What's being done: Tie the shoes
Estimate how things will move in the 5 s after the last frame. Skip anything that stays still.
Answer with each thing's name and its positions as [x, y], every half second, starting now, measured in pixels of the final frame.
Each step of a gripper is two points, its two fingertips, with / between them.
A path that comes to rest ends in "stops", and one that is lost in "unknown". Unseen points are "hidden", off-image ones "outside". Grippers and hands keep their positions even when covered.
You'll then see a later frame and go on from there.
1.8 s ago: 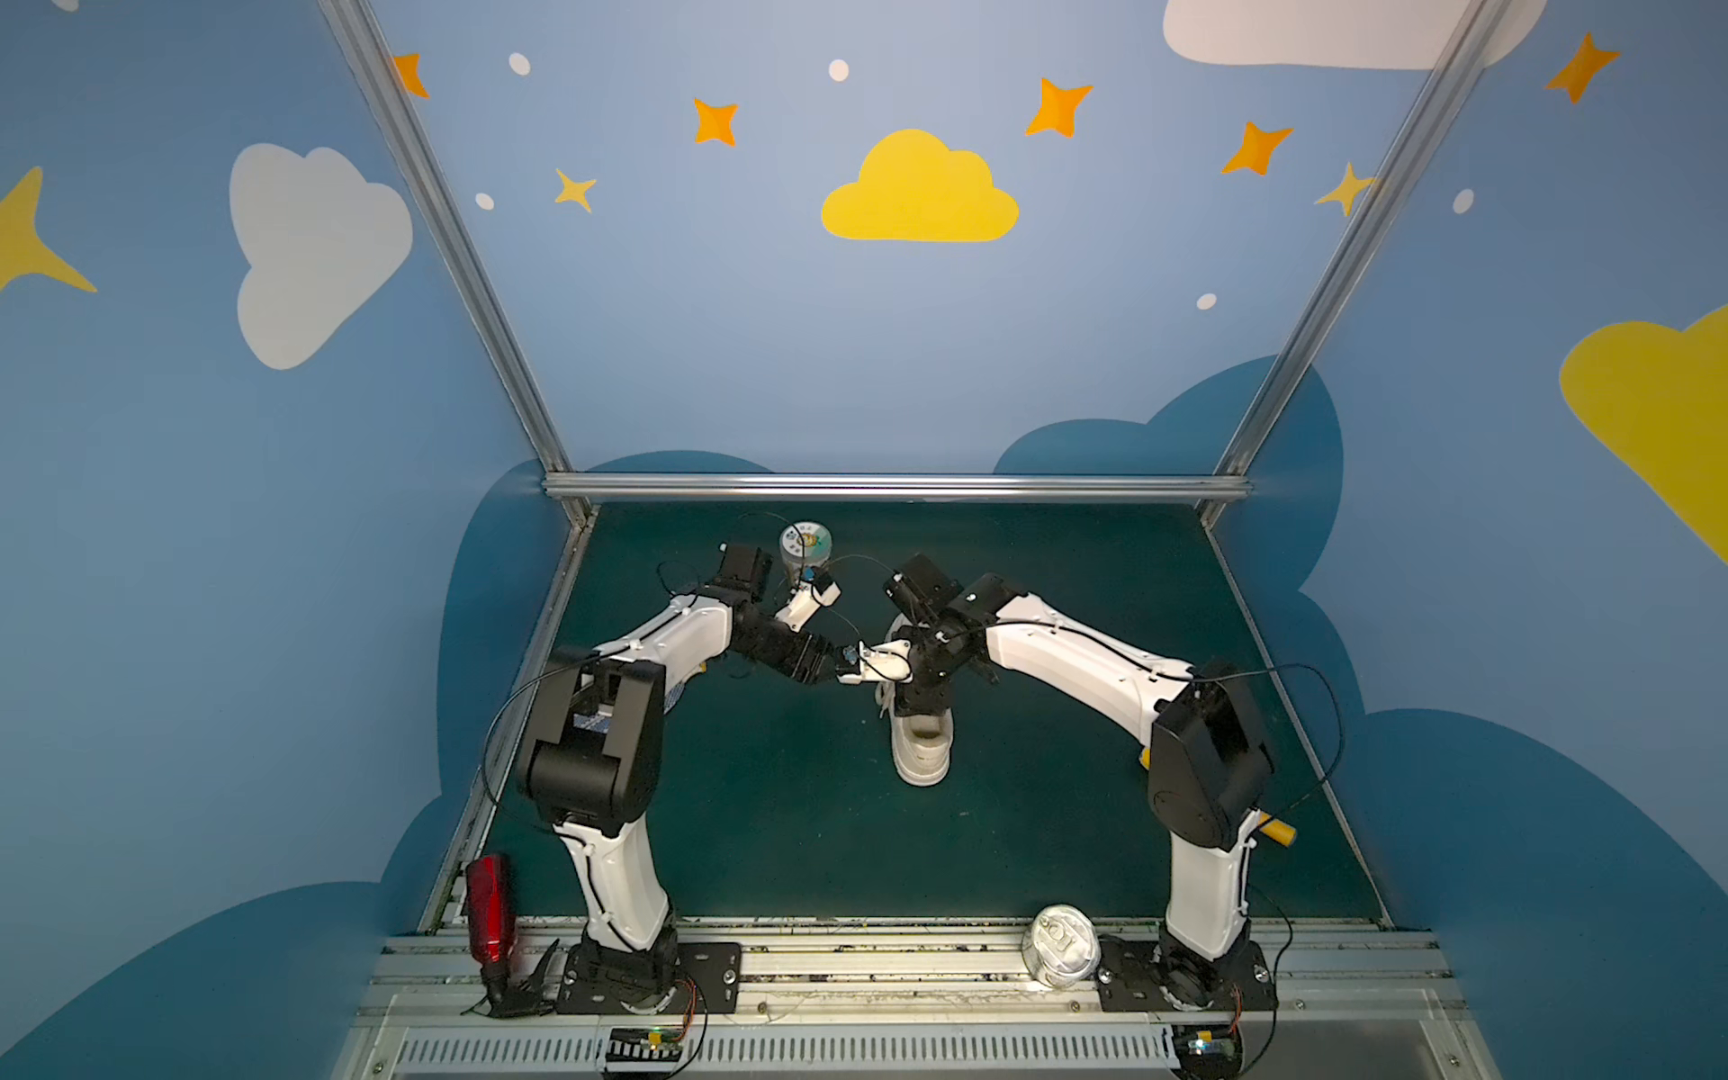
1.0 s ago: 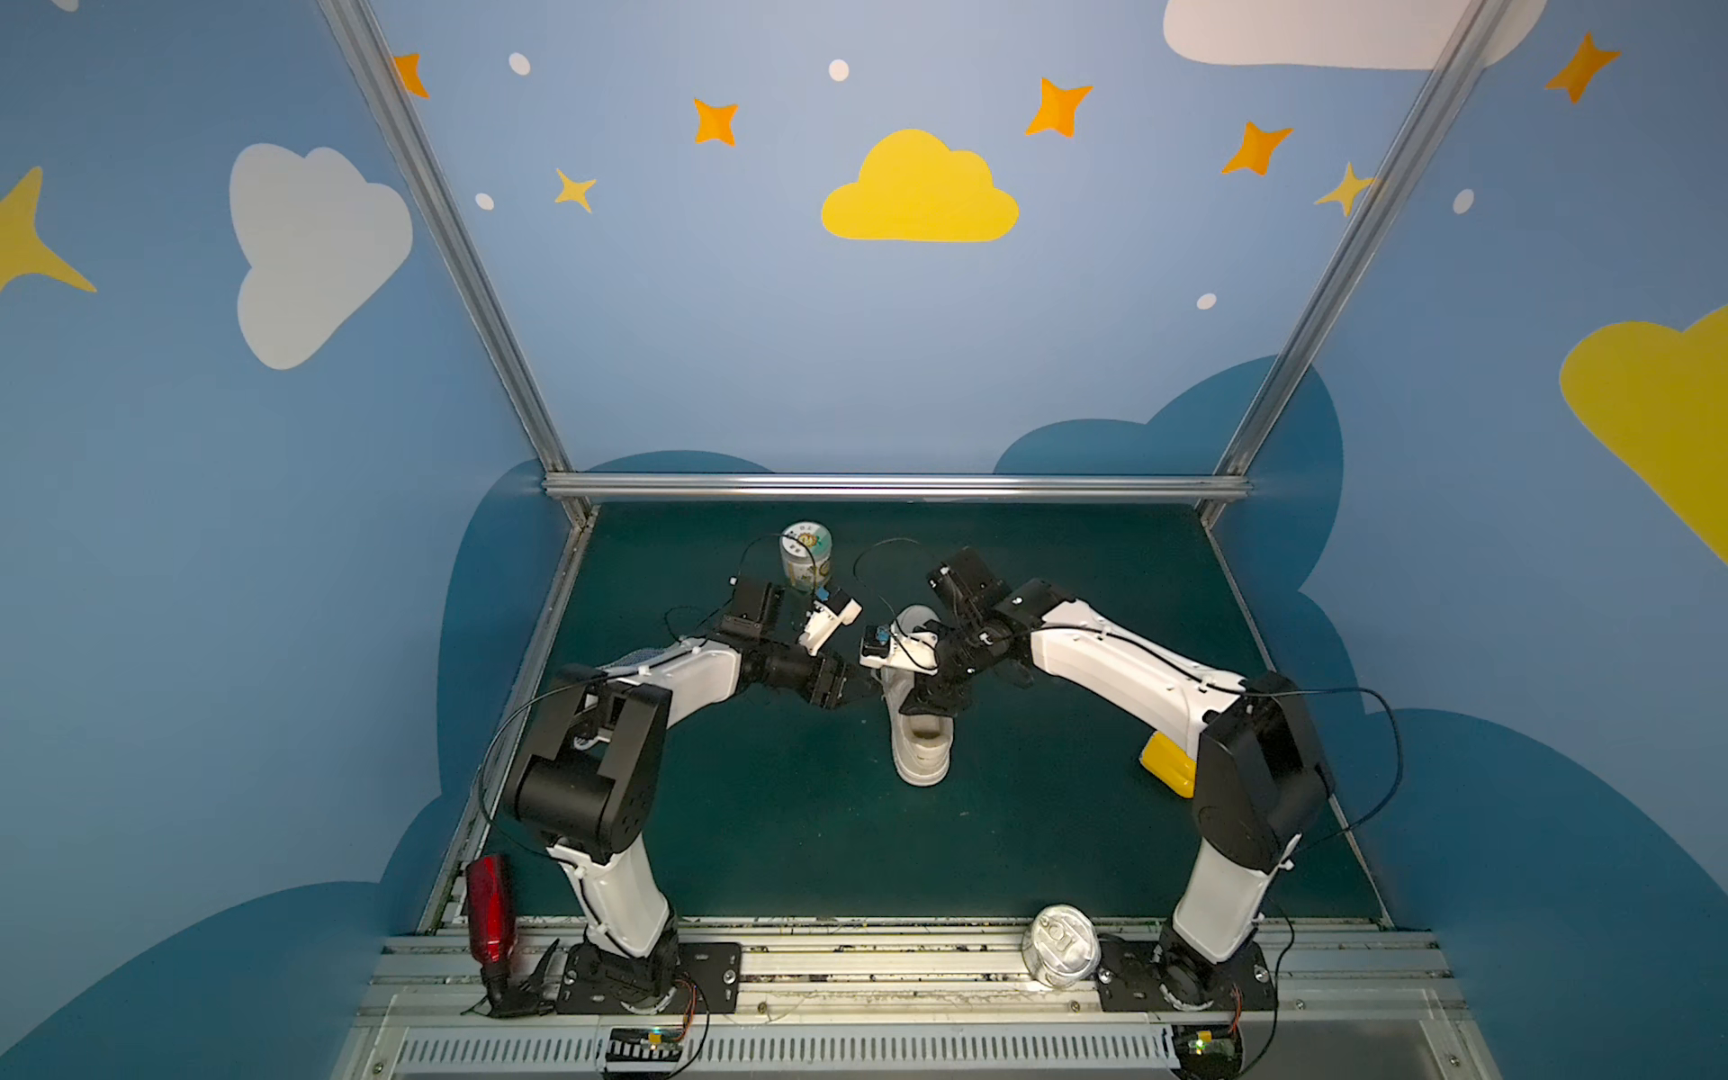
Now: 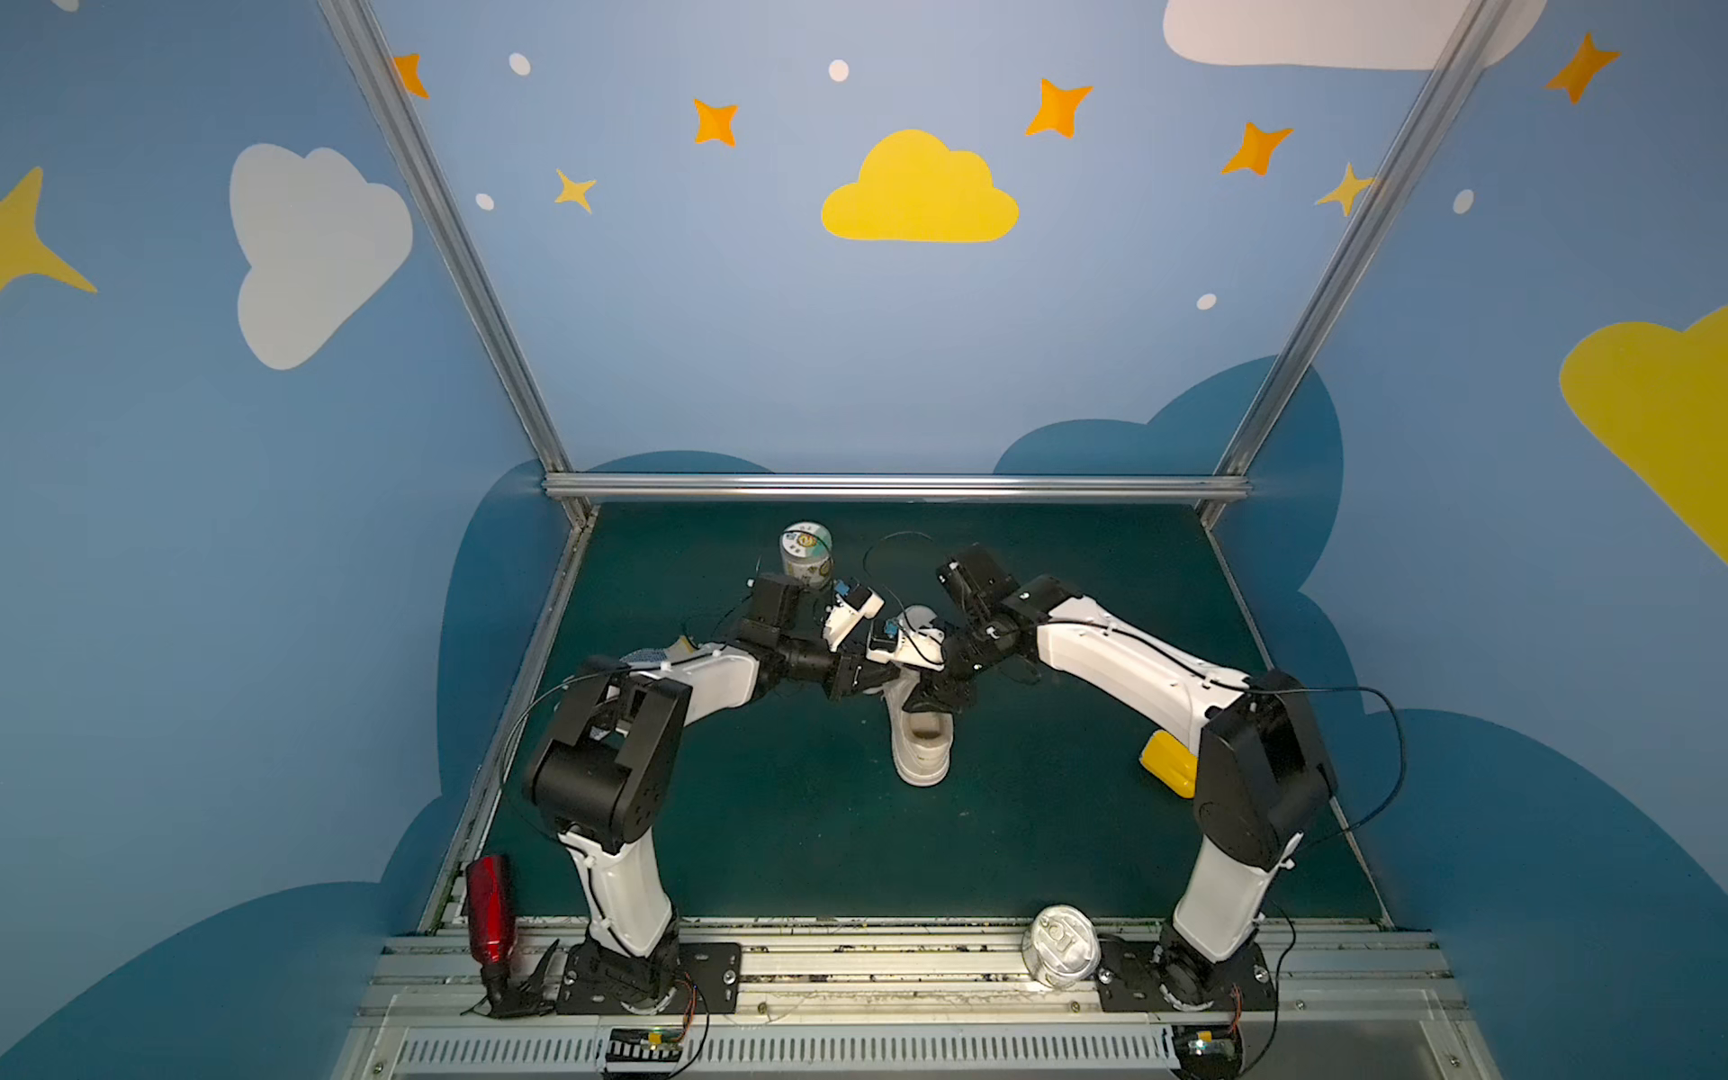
left gripper: [899, 670]/[894, 680] [893, 683]/[889, 692] [887, 697]/[883, 703] [883, 707]/[880, 712] stops
right gripper: [904, 705]/[918, 710] [907, 675]/[921, 680] [909, 644]/[924, 650] [905, 634]/[921, 640] [893, 654]/[909, 659] stops

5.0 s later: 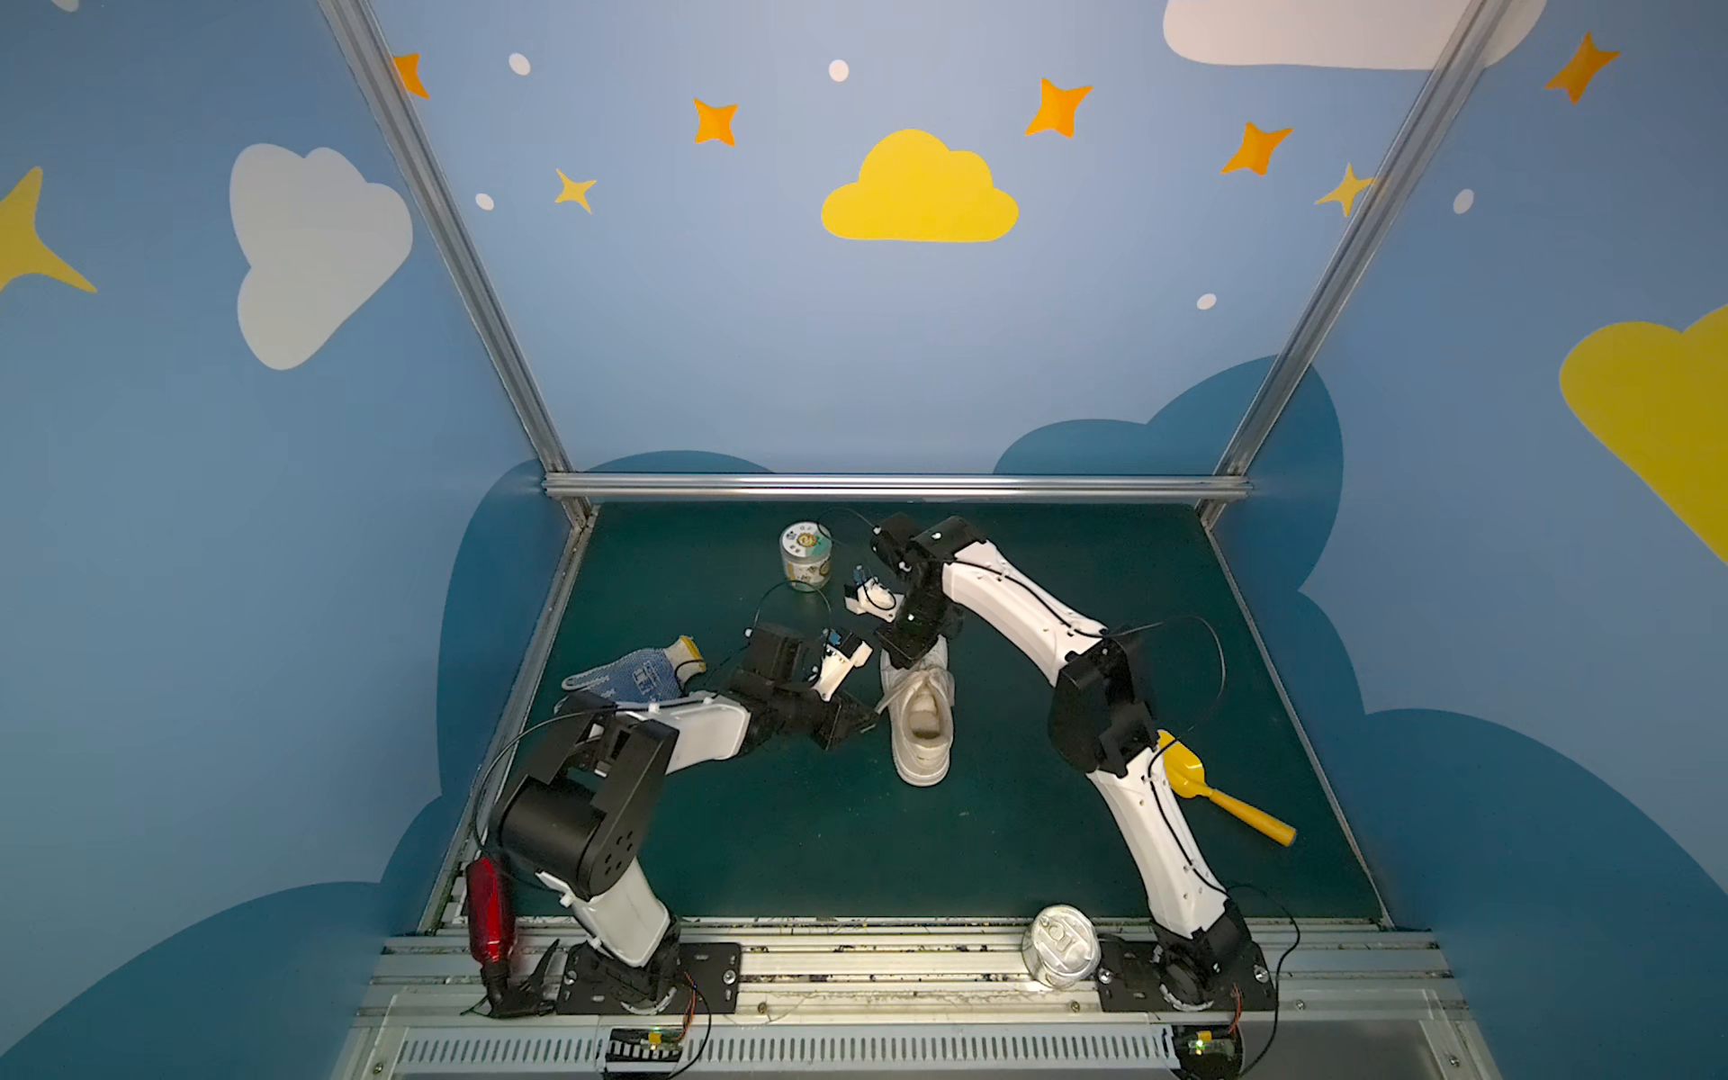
left gripper: [877, 713]/[875, 718] [871, 689]/[861, 705] [864, 664]/[855, 679] [868, 653]/[862, 661] [875, 657]/[870, 663] [886, 659]/[874, 667] [901, 659]/[876, 673] [902, 662]/[876, 670] stops
right gripper: [894, 664]/[902, 667] [914, 646]/[920, 648] [934, 637]/[940, 640] [950, 638]/[956, 643] [970, 642]/[976, 647] [977, 653]/[983, 659] [971, 669]/[977, 674] stops

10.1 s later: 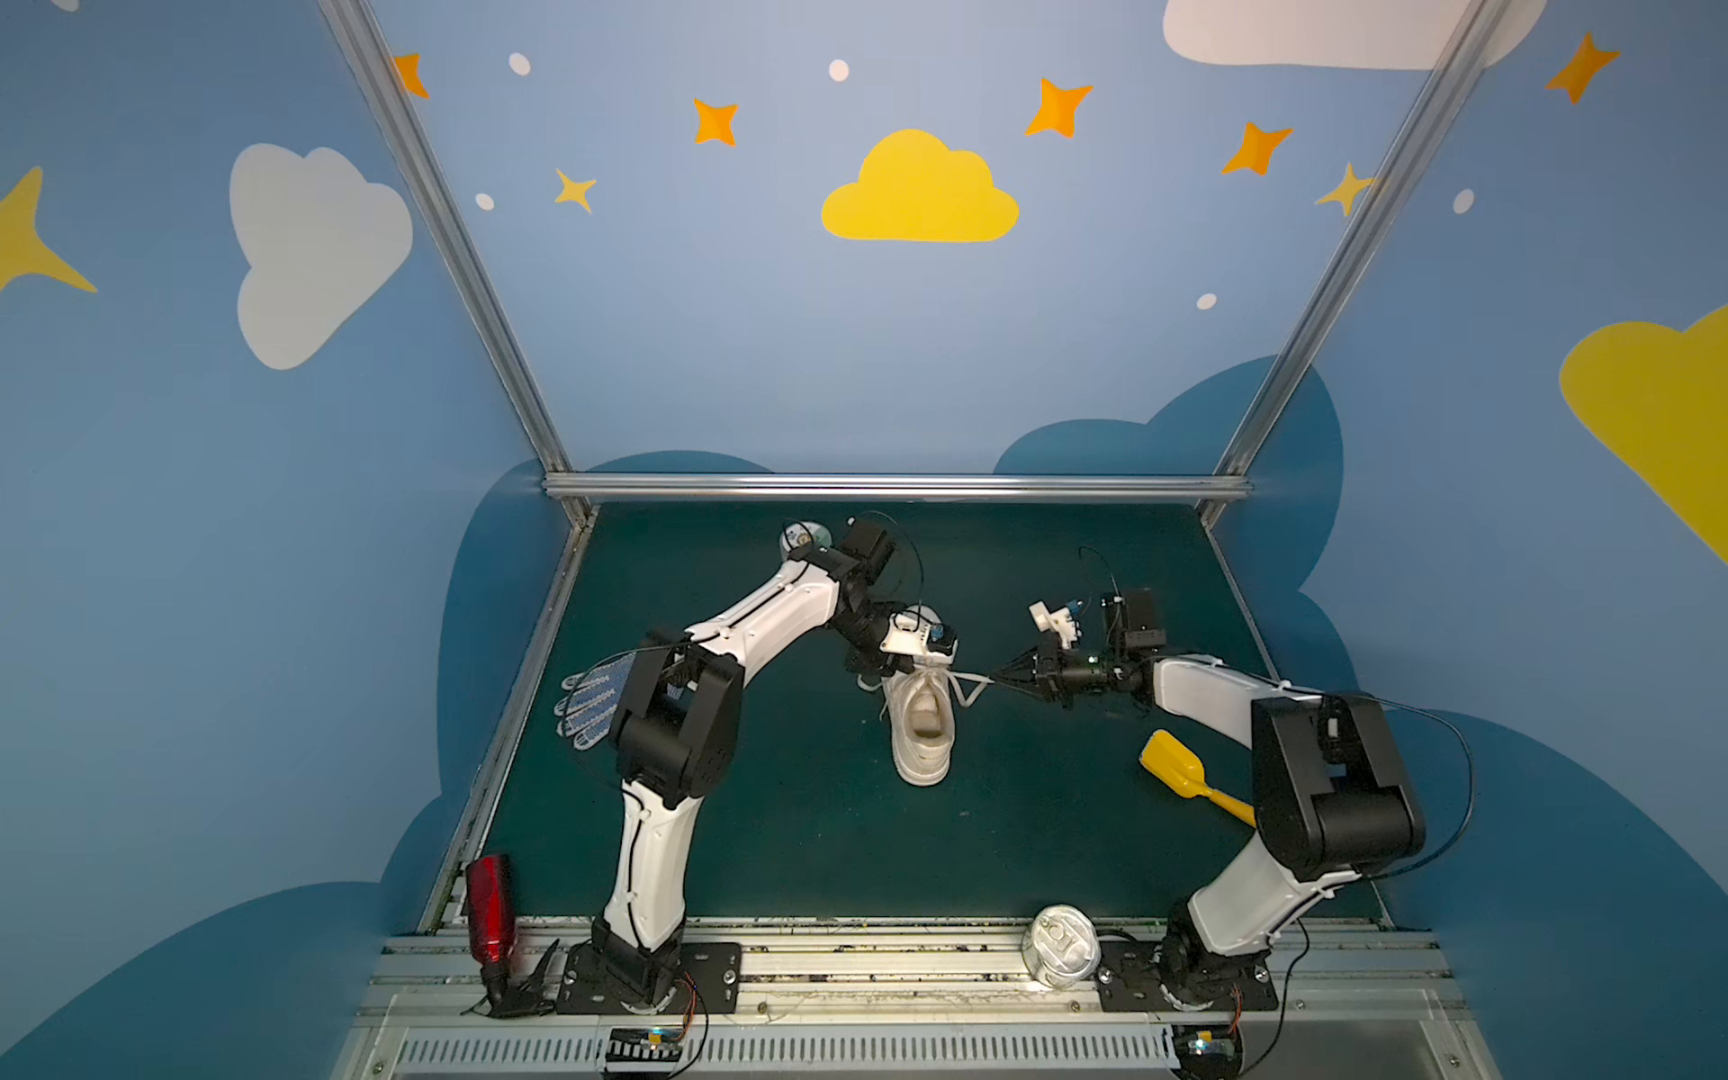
right gripper: [991, 675]/[994, 680] [994, 680]/[996, 686] [984, 674]/[988, 683] [974, 667]/[979, 680] [964, 661]/[970, 677] [952, 660]/[958, 674] [945, 660]/[949, 671] [950, 658]/[953, 665] stops

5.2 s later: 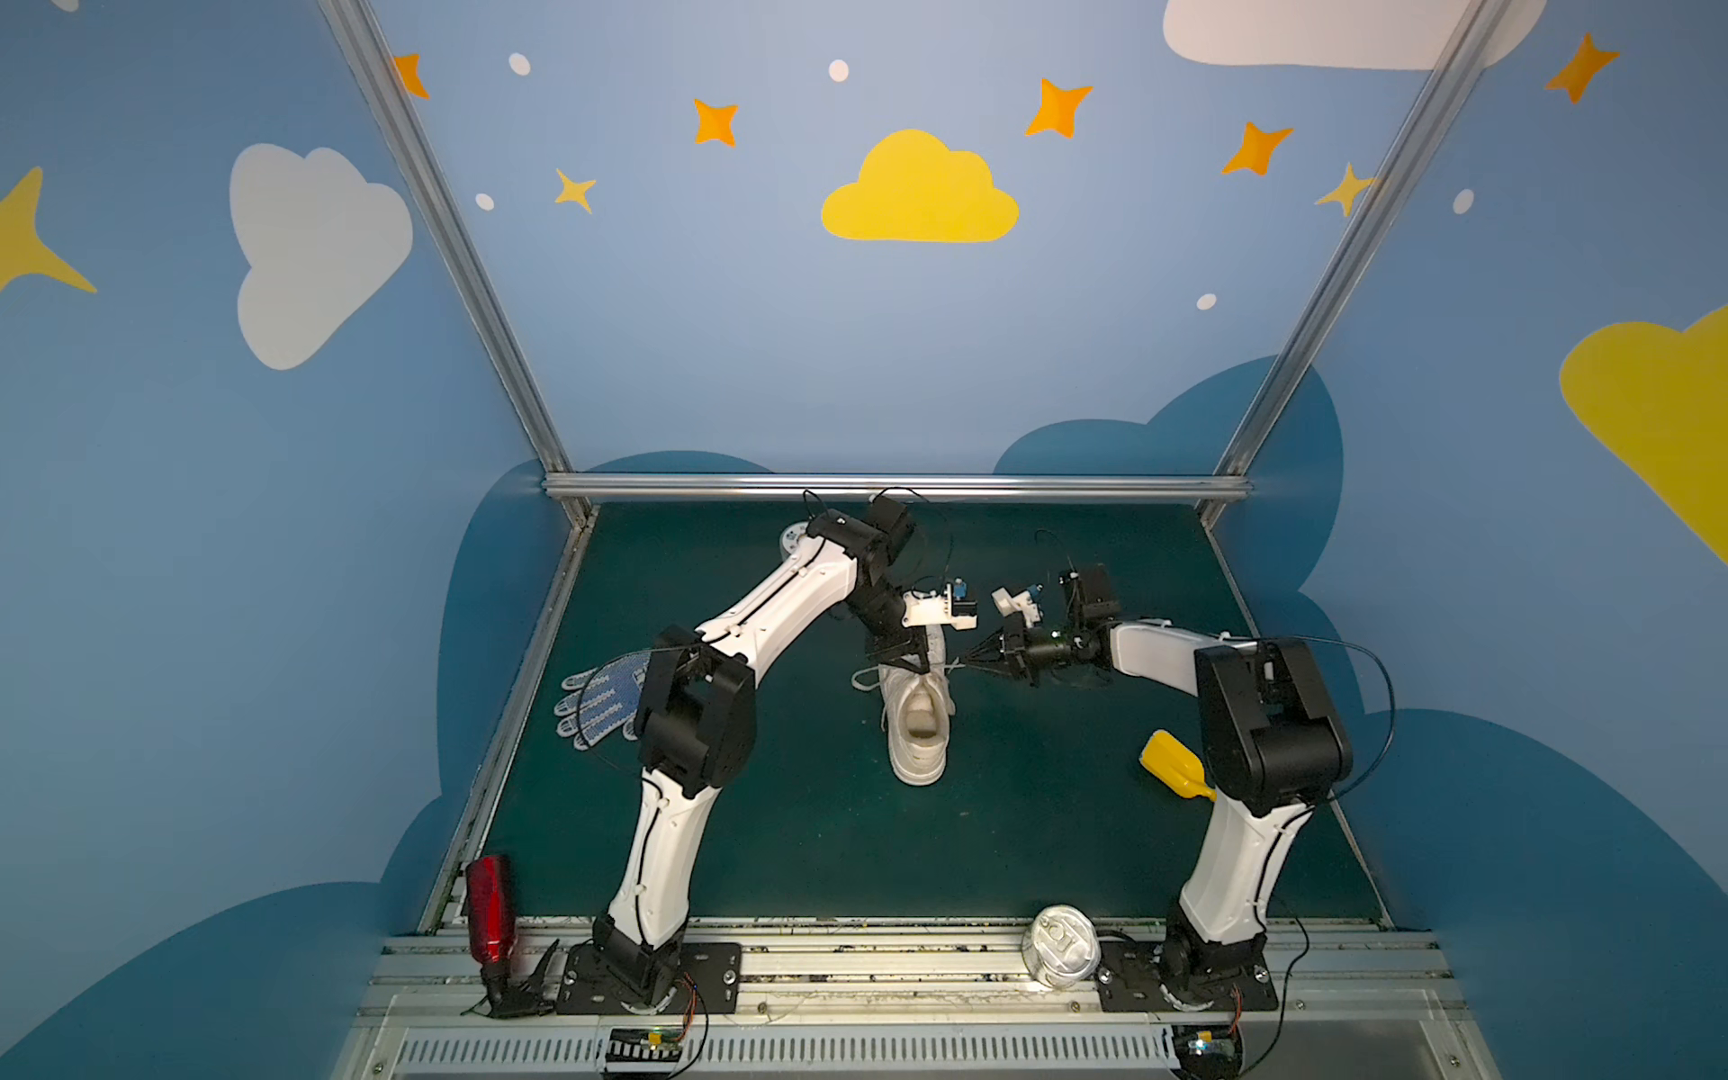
left gripper: [926, 667]/[902, 667] [926, 673]/[909, 673] [927, 675]/[916, 675] [929, 675]/[918, 675] [929, 675]/[918, 675] [929, 675]/[918, 675] [929, 675]/[911, 673] [911, 646]/[880, 654] [813, 632]/[796, 665] [749, 654]/[746, 694] [741, 660]/[739, 699]
right gripper: [959, 656]/[961, 661] [959, 656]/[961, 661] [960, 657]/[963, 662] [970, 659]/[972, 665] [984, 662]/[987, 668] [992, 666]/[994, 672] [995, 653]/[1004, 676] [1024, 647]/[1039, 682] [1077, 665]/[1086, 702] [1106, 685]/[1110, 723] [1104, 679]/[1107, 716]

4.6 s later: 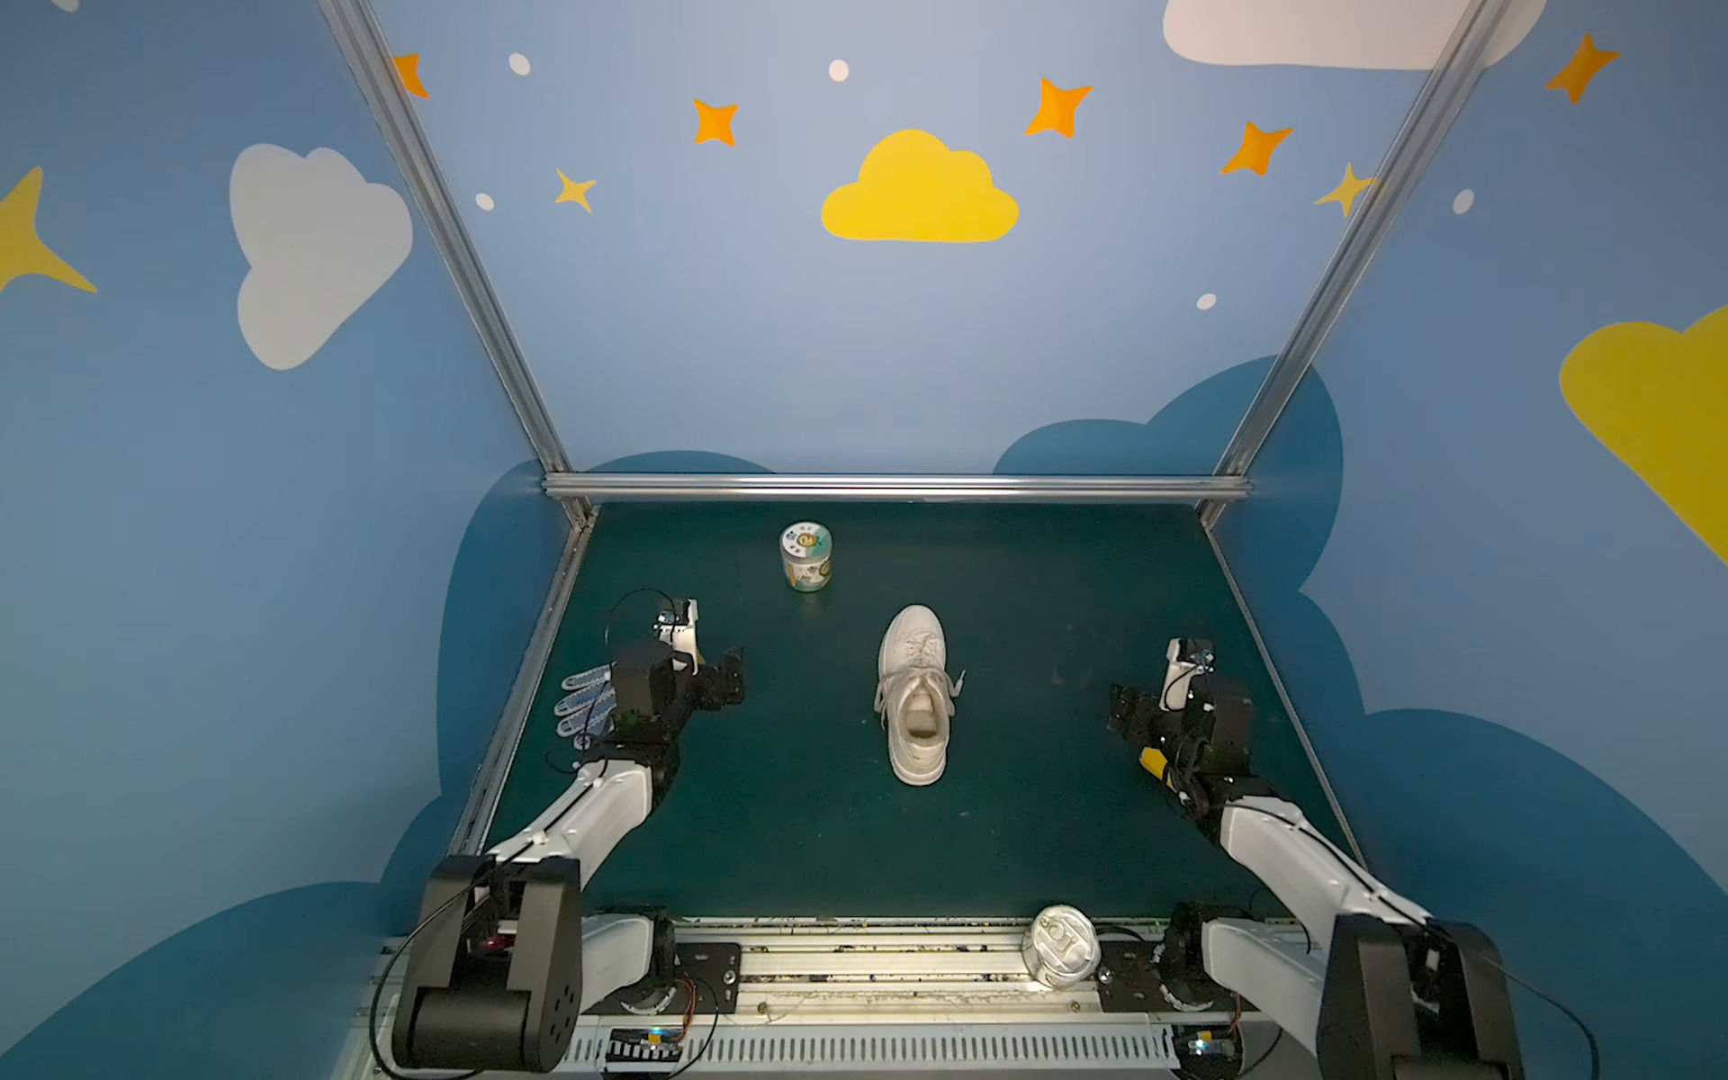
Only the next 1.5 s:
right gripper: [1110, 688]/[1112, 726] [1102, 676]/[1106, 714] [1095, 664]/[1100, 701] [1091, 656]/[1096, 694]

